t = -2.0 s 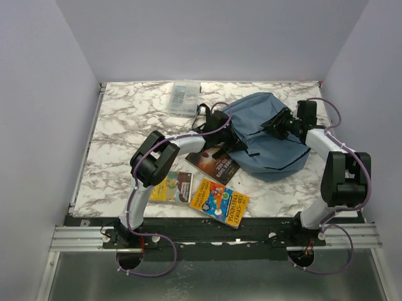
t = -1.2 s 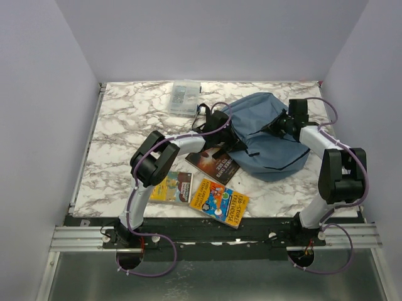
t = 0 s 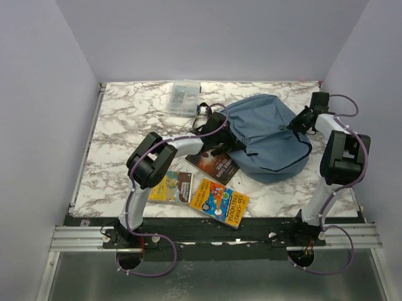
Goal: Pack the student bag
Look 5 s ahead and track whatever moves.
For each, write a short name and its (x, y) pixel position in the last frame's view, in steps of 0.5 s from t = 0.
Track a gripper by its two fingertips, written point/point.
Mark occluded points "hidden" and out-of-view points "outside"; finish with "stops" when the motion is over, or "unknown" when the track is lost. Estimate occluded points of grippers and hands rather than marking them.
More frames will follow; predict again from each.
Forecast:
blue backpack: (266, 138) (270, 136) (273, 134) (274, 139) (276, 139) (277, 137) (278, 135) (284, 142) stops
robot's left gripper: (244, 146)/(244, 146) (242, 145)/(243, 145) (236, 149)/(250, 143) (232, 164)/(245, 156) (243, 155)/(255, 148) (247, 147)/(247, 147) (249, 134)/(249, 134) (252, 135)/(252, 135) (251, 132)/(251, 132) stops
robot's right gripper: (290, 128)/(290, 128) (297, 119)/(308, 126) (268, 141)/(283, 148) (254, 173)/(255, 174) (252, 161)/(252, 161) (253, 155)/(258, 159) (247, 156)/(248, 157) (242, 156)/(247, 158) (257, 143)/(260, 151) (257, 134)/(258, 140) (257, 129)/(257, 132)

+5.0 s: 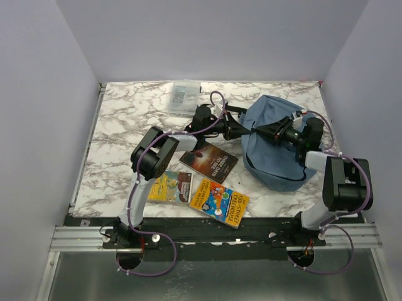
blue backpack: (282, 142) (282, 144) (281, 145) (283, 144) (284, 142) (283, 141) (283, 142) (281, 141) (275, 137) (269, 133) (263, 129)
robot's left gripper: (250, 132)/(250, 132) (251, 133)/(251, 133) (246, 137)/(249, 127) (248, 132)/(250, 124) (250, 127)/(250, 127) (246, 125)/(246, 124) (231, 132)/(237, 125) (244, 159)/(250, 152) (240, 141)/(240, 141) (225, 129)/(225, 128) (222, 131)/(225, 129)
robot's right gripper: (257, 128)/(257, 132) (253, 127)/(253, 128) (252, 129)/(252, 129) (252, 131)/(252, 131) (248, 147)/(248, 147) (253, 166)/(253, 166) (257, 160)/(257, 160) (258, 158)/(258, 158) (270, 159)/(270, 159) (297, 163)/(297, 163) (300, 160)/(302, 163)

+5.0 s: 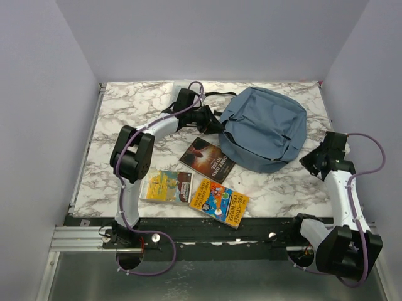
robot's left gripper: (223, 131)/(225, 128) (225, 146)/(234, 139) (238, 157)/(248, 148) (240, 156)/(247, 150) (243, 153)/(244, 153) (243, 152)/(243, 152) (243, 152)/(243, 152) (244, 153)/(244, 152) (242, 154)/(243, 154) (241, 157)/(241, 157) (233, 161)/(241, 155)
robot's right gripper: (301, 161)/(303, 163) (284, 158)/(292, 168) (276, 156)/(281, 162) (281, 158)/(281, 159) (280, 152)/(284, 154) (277, 151)/(282, 153) (276, 148)/(283, 151) (276, 151)/(276, 151) (288, 154)/(288, 154) (304, 151)/(306, 152) (260, 138)/(273, 140)

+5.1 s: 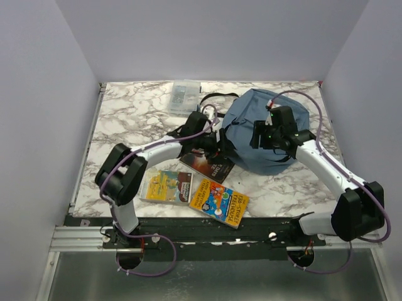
blue backpack: (266, 132) (266, 132) (266, 132) (267, 132) (266, 132) (266, 133) (266, 134) (266, 134) (268, 134) (271, 138) (272, 140)
robot's left gripper: (228, 162)/(237, 156) (223, 154)/(232, 146) (231, 147)/(232, 146) (236, 143)/(236, 143) (236, 140)/(236, 140) (236, 141)/(236, 141) (236, 142)/(236, 142) (235, 145)/(237, 140) (235, 149)/(235, 149) (232, 154)/(239, 148) (198, 155)/(208, 148)
robot's right gripper: (251, 144)/(264, 144) (237, 158)/(249, 155) (239, 160)/(247, 160) (237, 178)/(240, 179) (239, 145)/(249, 145) (242, 153)/(253, 150) (235, 154)/(249, 151) (246, 143)/(246, 143) (269, 117)/(269, 117) (281, 116)/(282, 116) (256, 124)/(274, 123)

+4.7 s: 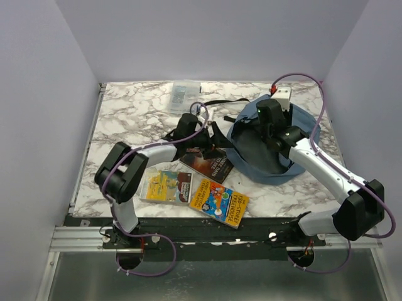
yellow Treehouse book: (219, 203) (219, 203) (219, 203) (220, 202) (219, 196) (215, 183) (215, 161) (215, 139) (215, 119) (202, 122) (182, 136)
robot's left gripper: (223, 154)/(233, 146) (189, 162)/(201, 155) (172, 194)/(186, 183) (171, 189)/(184, 178) (171, 189)/(184, 177) (178, 176)/(189, 167) (197, 158)/(212, 170) (197, 133)/(216, 152) (200, 132)/(207, 137) (182, 138)/(187, 140) (176, 147)/(180, 147)
robot's right gripper: (277, 119)/(287, 119) (237, 139)/(255, 136) (209, 219)/(221, 204) (214, 222)/(225, 207) (221, 208)/(222, 207) (217, 184)/(217, 184) (227, 123)/(228, 123) (216, 126)/(216, 126) (217, 124)/(217, 125) (237, 125)/(257, 124) (265, 164)/(282, 150)

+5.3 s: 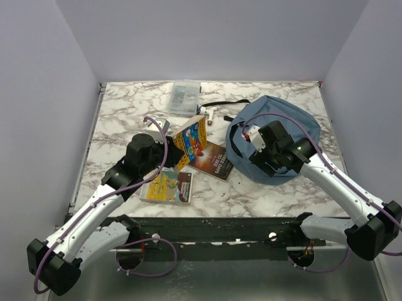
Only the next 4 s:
yellow Treehouse book: (188, 142) (188, 142) (188, 142) (203, 150) (222, 155) (246, 150) (260, 143) (276, 140) (277, 143)
robot's left gripper: (179, 150)/(183, 151) (180, 150)/(183, 151) (180, 151)/(184, 151) (193, 155)/(196, 155) (210, 163)/(212, 160) (235, 155)/(236, 152) (254, 147)/(256, 144) (269, 137)/(271, 133) (268, 138)/(271, 136)
robot's right gripper: (268, 167)/(281, 151) (261, 167)/(269, 154) (263, 158)/(265, 155) (268, 141)/(268, 141) (277, 128)/(277, 128) (280, 123)/(280, 123) (277, 124)/(277, 124) (278, 129)/(278, 129) (284, 129)/(284, 129)

